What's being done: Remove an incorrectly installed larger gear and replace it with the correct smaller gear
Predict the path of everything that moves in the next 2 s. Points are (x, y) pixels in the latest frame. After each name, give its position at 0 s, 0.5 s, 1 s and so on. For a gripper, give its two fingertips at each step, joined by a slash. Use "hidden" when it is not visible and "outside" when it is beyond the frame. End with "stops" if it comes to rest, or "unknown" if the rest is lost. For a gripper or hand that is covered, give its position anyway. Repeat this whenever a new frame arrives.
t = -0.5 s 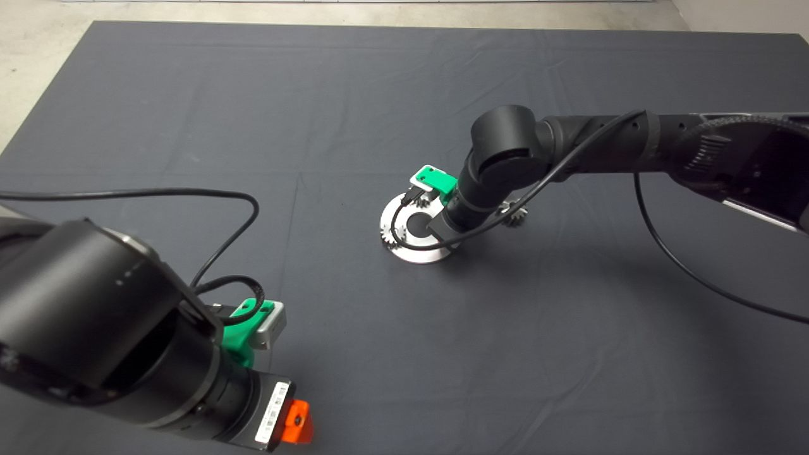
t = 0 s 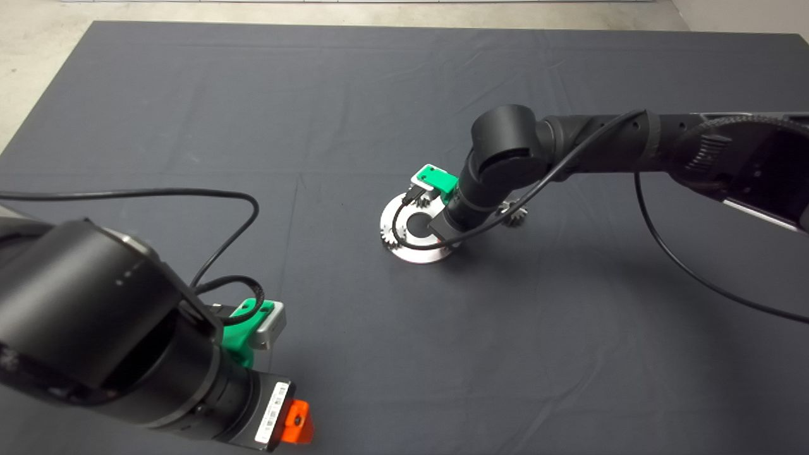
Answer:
robot's right gripper: (443, 241)/(460, 224) (455, 235)/(476, 210) (518, 232)/(545, 203) (644, 350)/(689, 319) (703, 416)/(761, 380)

